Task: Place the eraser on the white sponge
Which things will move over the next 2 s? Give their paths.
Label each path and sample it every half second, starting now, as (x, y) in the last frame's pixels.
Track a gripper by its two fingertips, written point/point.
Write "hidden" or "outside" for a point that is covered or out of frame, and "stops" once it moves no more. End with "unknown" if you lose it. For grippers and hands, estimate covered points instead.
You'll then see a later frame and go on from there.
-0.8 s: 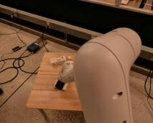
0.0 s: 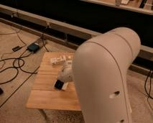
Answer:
robot's right gripper: (65, 84)/(54, 79) (67, 85)/(53, 79) (67, 85)/(53, 78) (73, 81)/(60, 73) (78, 79)/(65, 69)

